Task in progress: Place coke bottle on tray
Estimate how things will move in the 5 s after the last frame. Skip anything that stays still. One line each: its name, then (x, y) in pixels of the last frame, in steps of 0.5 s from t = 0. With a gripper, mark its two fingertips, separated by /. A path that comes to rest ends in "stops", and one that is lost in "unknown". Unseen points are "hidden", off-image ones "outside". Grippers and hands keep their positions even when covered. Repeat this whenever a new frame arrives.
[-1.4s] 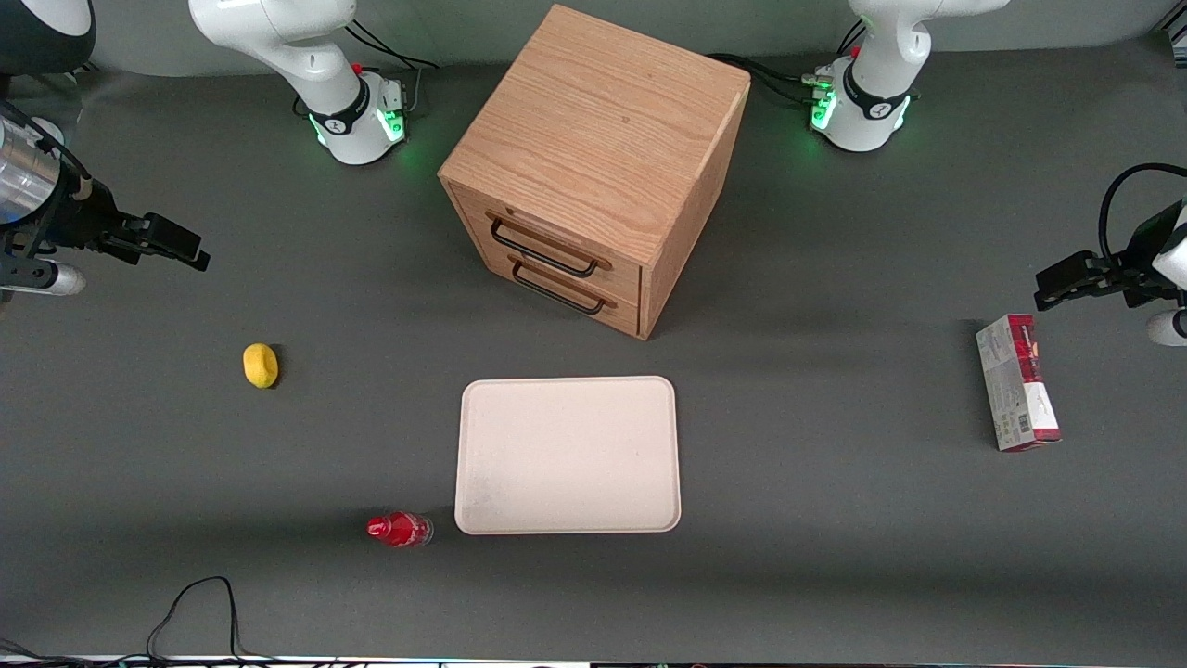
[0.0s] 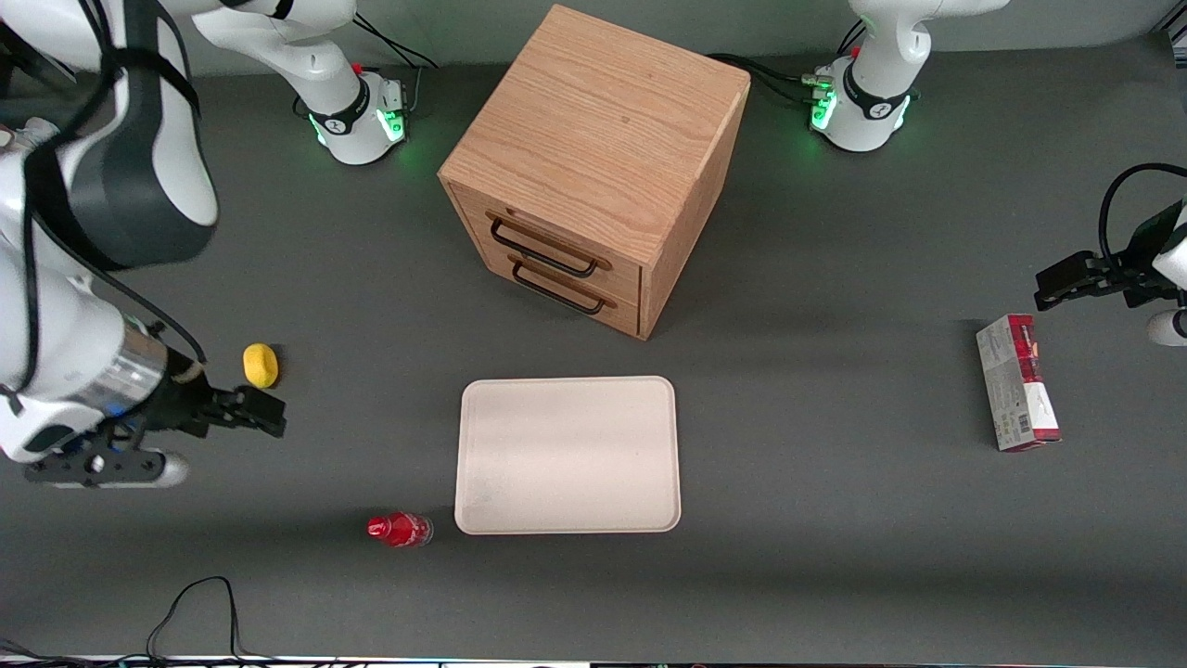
red coke bottle: (401, 529) (401, 529) (401, 529) (401, 529) (406, 529) (394, 525) (349, 503) (417, 486) (445, 498) (454, 499) (462, 501)
gripper: (210, 430)/(281, 430) (292, 501)/(356, 498) (336, 529)/(396, 522) (351, 533)/(408, 525) (382, 531)/(402, 528) (374, 528)/(394, 526) (292, 502)/(315, 504) (399, 467)/(422, 471) (433, 494)/(453, 497) (444, 497)/(465, 499) (418, 497)/(476, 503)

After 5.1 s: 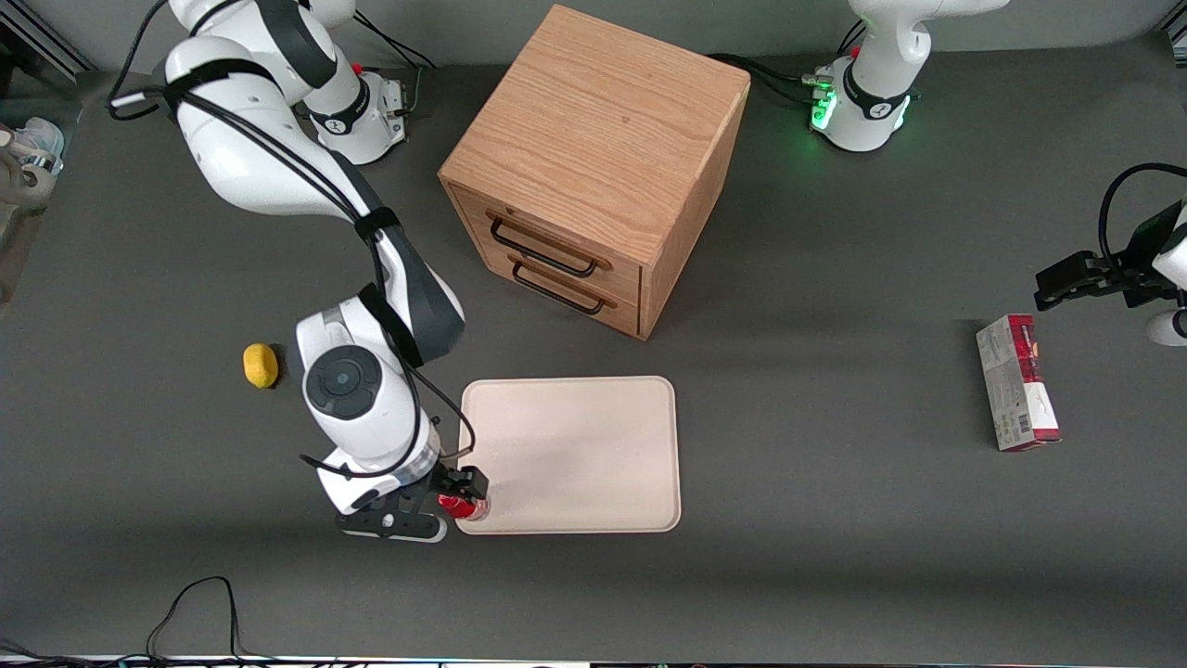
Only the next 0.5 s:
gripper: (411, 494)/(470, 499) (269, 421)/(337, 423)

